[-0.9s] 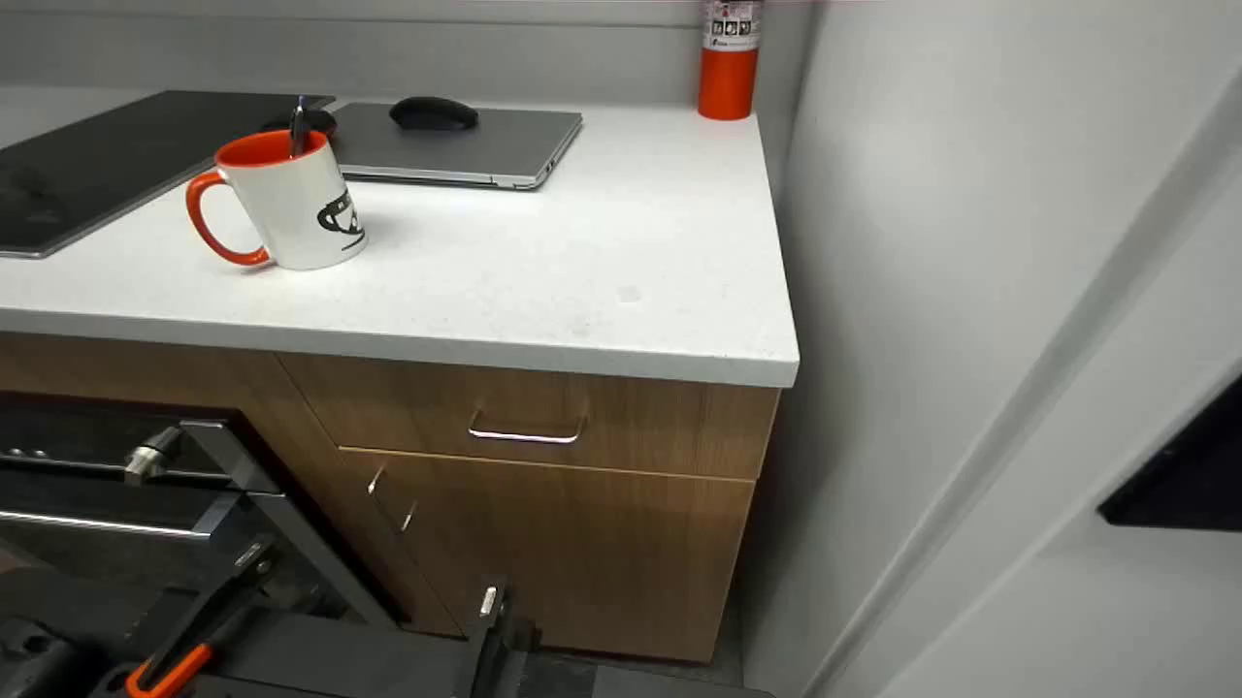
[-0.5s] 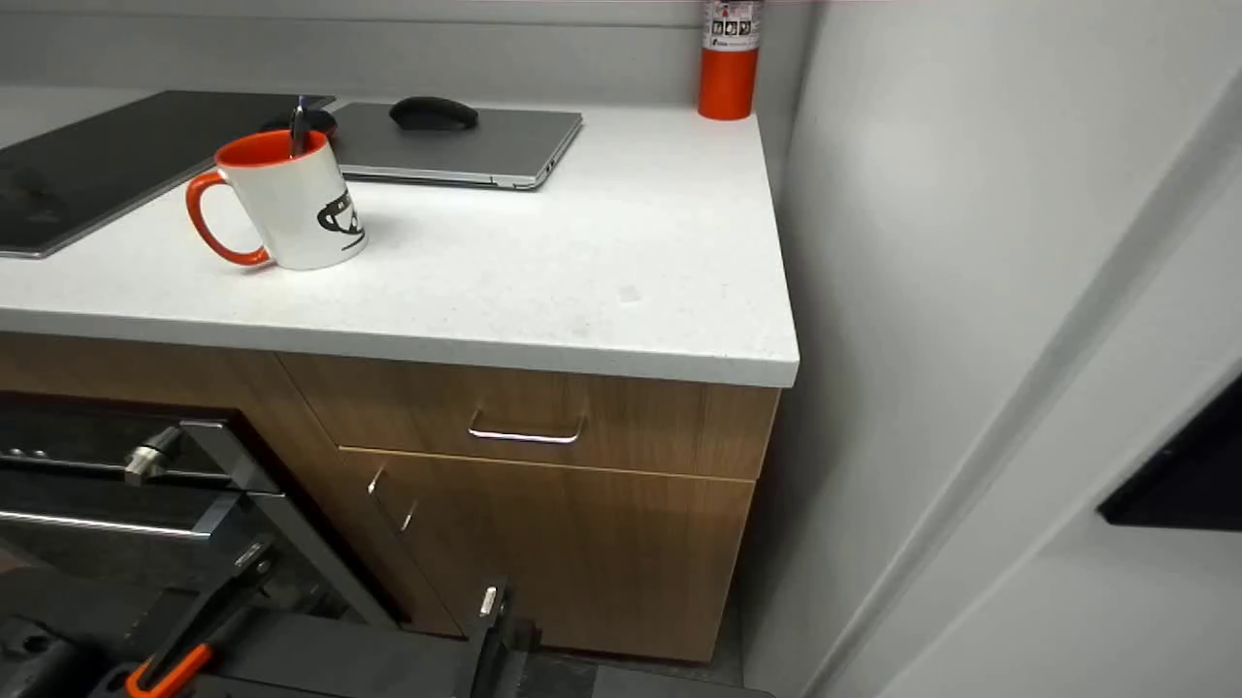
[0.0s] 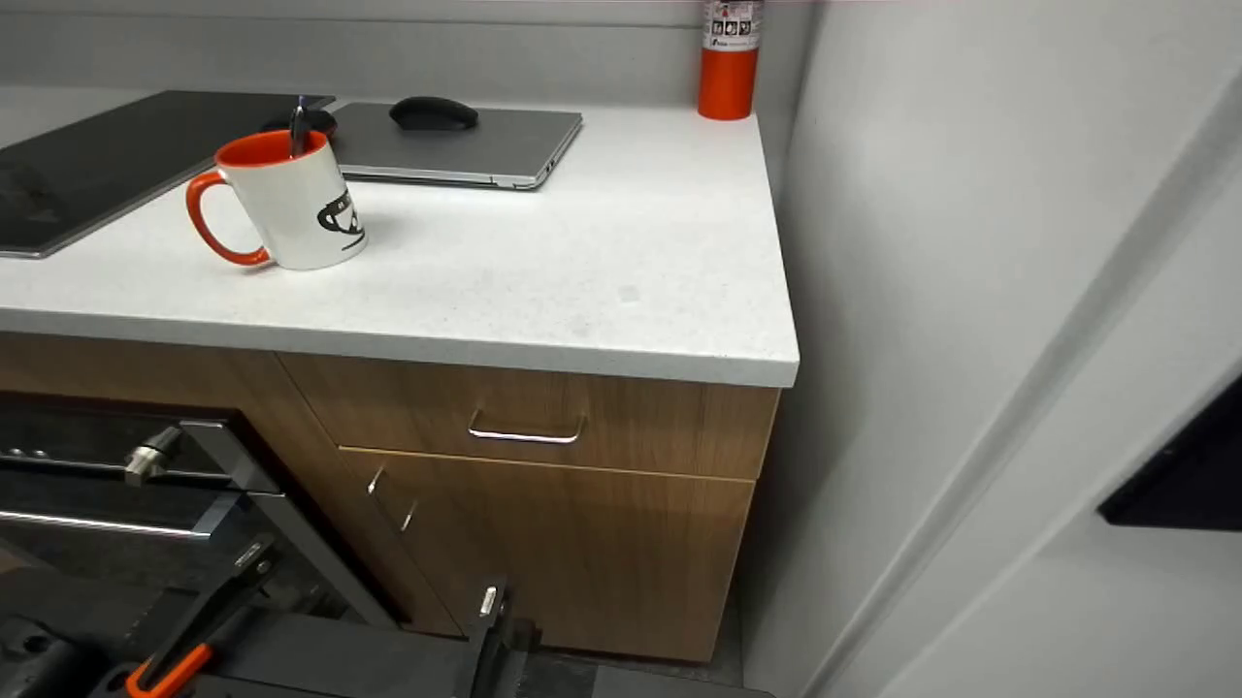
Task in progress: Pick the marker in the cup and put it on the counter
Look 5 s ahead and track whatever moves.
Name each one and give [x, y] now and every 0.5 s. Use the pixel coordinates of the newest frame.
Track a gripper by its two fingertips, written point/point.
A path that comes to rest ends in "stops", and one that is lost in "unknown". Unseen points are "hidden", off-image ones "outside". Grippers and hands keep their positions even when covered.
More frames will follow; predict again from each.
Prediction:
black pen: [299, 174] [299, 174] [299, 174] [299, 174] [299, 174] [299, 174] [299, 174] [287, 134] [273, 87] [259, 40] [319, 95]
robot gripper: outside outside outside [180, 27]/[309, 43] [197, 59]/[319, 74] [207, 82]/[323, 97] [233, 104]/[329, 114] outside outside outside outside

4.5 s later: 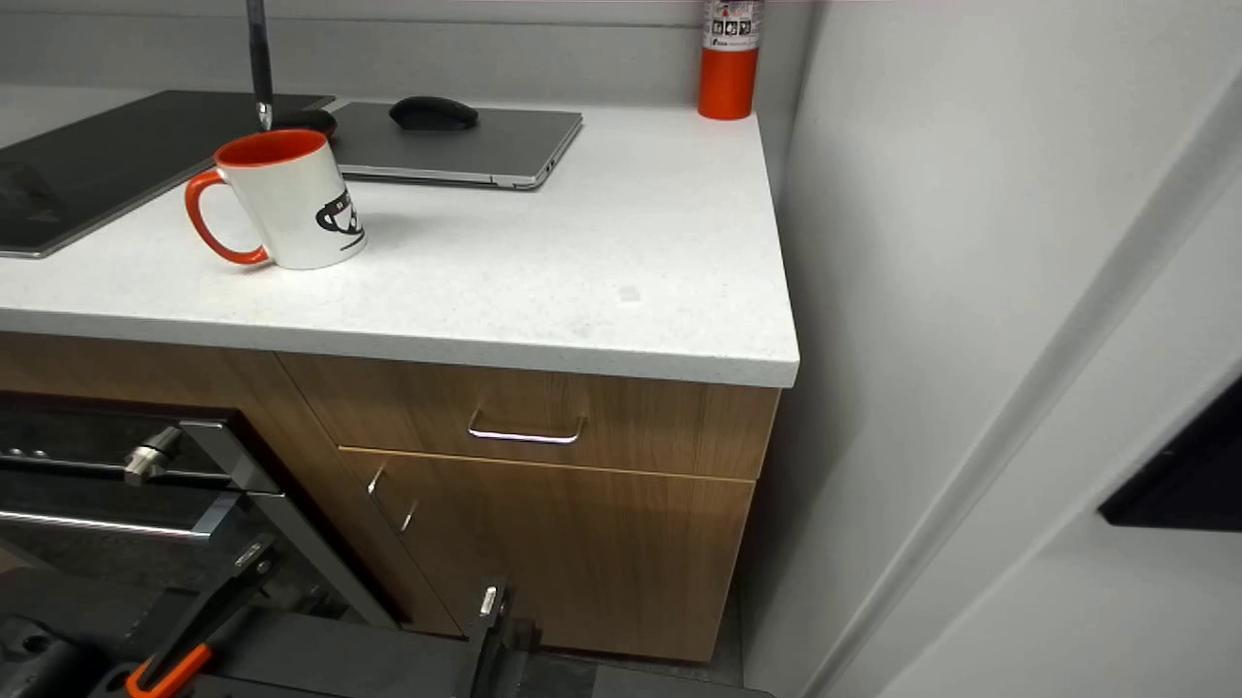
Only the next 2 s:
black pen: [258, 37] [324, 99] [389, 161] [453, 221] [499, 252]
robot gripper: outside outside outside [457, 170]/[474, 169] [448, 167]/[505, 176]

